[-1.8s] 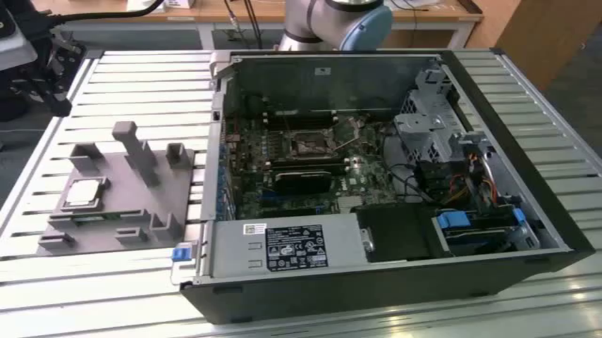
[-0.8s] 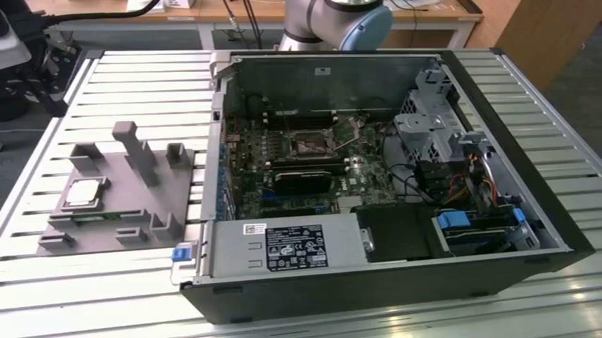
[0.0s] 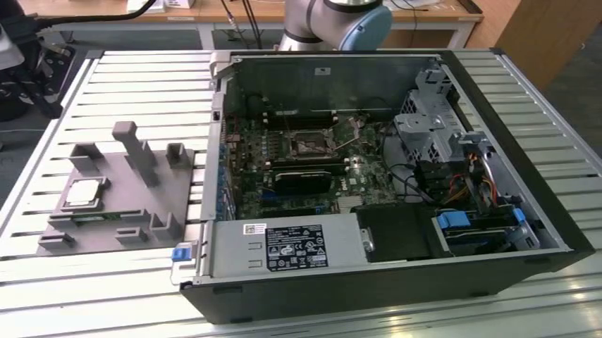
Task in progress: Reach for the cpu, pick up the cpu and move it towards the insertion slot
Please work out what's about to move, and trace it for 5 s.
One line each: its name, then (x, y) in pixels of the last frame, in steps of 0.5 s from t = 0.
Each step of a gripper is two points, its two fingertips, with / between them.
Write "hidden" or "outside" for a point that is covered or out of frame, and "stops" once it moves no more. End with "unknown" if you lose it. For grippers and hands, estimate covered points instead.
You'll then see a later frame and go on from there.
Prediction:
gripper: (60, 115)/(59, 115) (58, 118)/(58, 118) (59, 124)/(58, 124) (60, 131)/(59, 131) (61, 138)/(61, 138) (64, 143)/(63, 143) (65, 147)/(61, 147) (74, 150)/(53, 151) (83, 153)/(49, 155) (87, 157)/(40, 159) (87, 160)/(36, 162)

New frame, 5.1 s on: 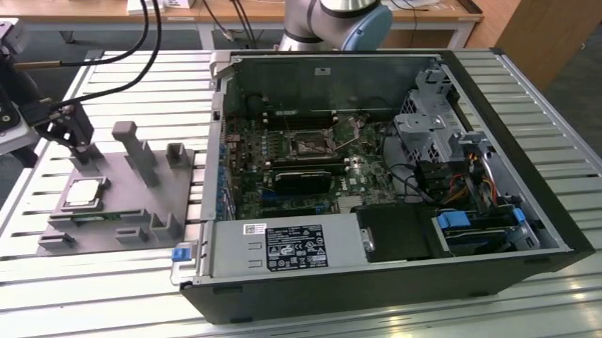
gripper: (87, 161)/(36, 163) (89, 164)/(39, 167) (92, 168)/(42, 170) (94, 171)/(45, 174) (96, 175)/(48, 177) (97, 179)/(50, 182) (98, 181)/(51, 184) (98, 182)/(52, 185) (100, 185)/(55, 188) stops

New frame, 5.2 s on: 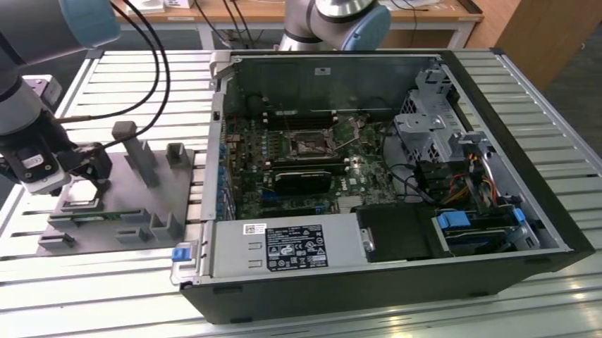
silver CPU chip: (83, 192) (83, 192) (83, 192) (83, 192) (82, 191) (82, 190) (81, 189) (80, 188) (78, 184) (75, 181) (72, 177)
gripper: (103, 188)/(59, 191) (104, 188)/(61, 191) (105, 189)/(61, 192) (105, 190)/(63, 192) (104, 190)/(67, 192) (101, 191)/(70, 192) (100, 189)/(70, 191) (98, 186)/(68, 188) (95, 183)/(64, 184) (93, 181)/(62, 182) (91, 177)/(59, 179)

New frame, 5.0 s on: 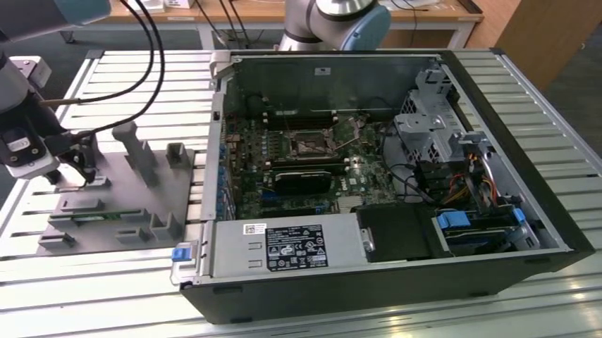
silver CPU chip: (72, 177) (70, 175) (68, 173) (66, 170) (63, 167) (60, 163) (56, 159) (53, 156) (48, 151) (43, 145) (37, 139)
gripper: (91, 177)/(59, 179) (89, 175)/(57, 177) (87, 173)/(55, 175) (86, 172)/(54, 173) (84, 169)/(52, 171) (82, 167)/(49, 168) (79, 163)/(45, 164) (75, 158)/(41, 159) (71, 152)/(36, 154) (67, 146)/(30, 147) (61, 139)/(24, 140)

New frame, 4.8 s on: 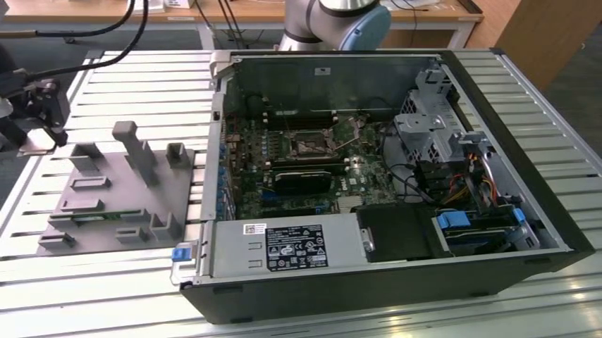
silver CPU chip: (39, 142) (32, 134) (26, 126) (19, 118) (13, 110) (20, 107) (29, 105) (45, 104) (63, 102) (72, 101) (84, 99)
gripper: (63, 142)/(26, 143) (58, 135)/(20, 136) (53, 127)/(14, 128) (47, 120)/(7, 120) (42, 112)/(0, 113) (39, 106)/outside (59, 106)/(17, 106) (77, 106)/(37, 106) (95, 105)/(55, 106) (105, 105)/(66, 105) (116, 103)/(76, 103)

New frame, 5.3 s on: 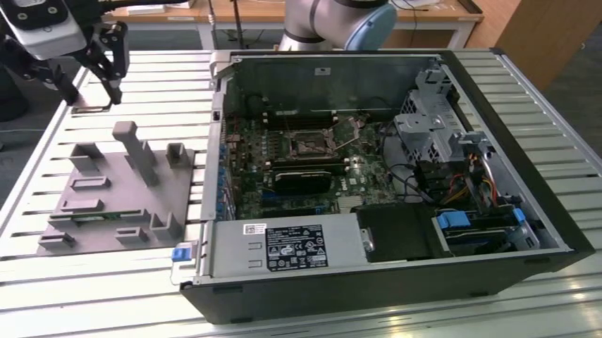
silver CPU chip: (93, 98) (106, 98) (117, 97) (128, 97) (135, 97) (140, 97) (145, 97) (149, 97) (153, 97) (158, 97) (162, 97)
gripper: (126, 102)/(87, 103) (139, 102)/(101, 103) (151, 102)/(113, 103) (161, 102)/(123, 103) (168, 102)/(130, 103) (173, 102)/(136, 103) (177, 102)/(140, 103) (181, 102)/(144, 103) (185, 102)/(148, 103) (189, 102)/(152, 103) (197, 102)/(161, 103)

